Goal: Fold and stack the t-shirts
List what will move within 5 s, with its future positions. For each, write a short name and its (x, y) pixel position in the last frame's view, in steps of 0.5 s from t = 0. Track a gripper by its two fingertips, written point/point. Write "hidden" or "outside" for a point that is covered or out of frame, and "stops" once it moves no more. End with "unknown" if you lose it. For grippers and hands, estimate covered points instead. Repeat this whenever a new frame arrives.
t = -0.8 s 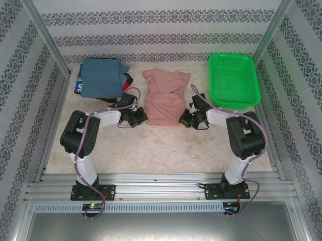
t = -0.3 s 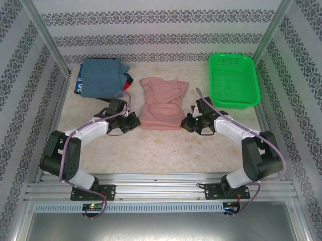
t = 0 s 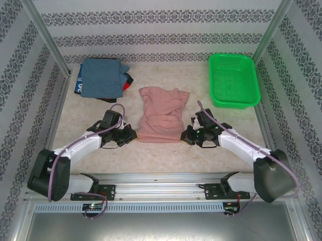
pink printed t-shirt: (162, 115) (165, 109) (164, 108) (164, 107) (166, 105) (167, 103) (167, 103) (167, 103) (169, 104) (165, 100) (149, 89)
robot's left gripper: (137, 137)/(137, 137) (140, 117)/(140, 117) (143, 102)/(143, 102) (143, 94)/(143, 94) (145, 91)/(146, 91) (141, 78)/(147, 68) (133, 96)/(143, 88) (143, 106)/(155, 102) (156, 102)/(164, 102) (155, 94)/(156, 94) (143, 75)/(144, 76)
robot's right gripper: (181, 139)/(181, 139) (184, 125)/(184, 125) (186, 106)/(186, 106) (185, 98)/(185, 98) (185, 95)/(185, 95) (191, 79)/(196, 84) (180, 91)/(189, 96) (182, 98)/(191, 102) (186, 101)/(195, 106) (192, 102)/(200, 107) (192, 104)/(201, 109)

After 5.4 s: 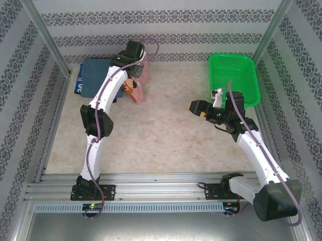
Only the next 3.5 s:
pink printed t-shirt: (136, 80) (127, 72) (114, 68) (108, 70) (105, 73) stops
robot's left gripper: (132, 69)/(134, 69) (121, 59)/(122, 59) (106, 55)/(107, 55) (91, 69)/(92, 68) (73, 65)/(86, 57) (48, 73)/(65, 64) (82, 125)/(98, 120) (95, 117)/(112, 116)
robot's right gripper: (189, 106)/(198, 111) (183, 105)/(193, 109) (180, 106)/(191, 110) (180, 109)/(192, 113) (181, 109)/(194, 113) (207, 109)/(222, 114) (216, 126)/(234, 130) (212, 114)/(228, 116)

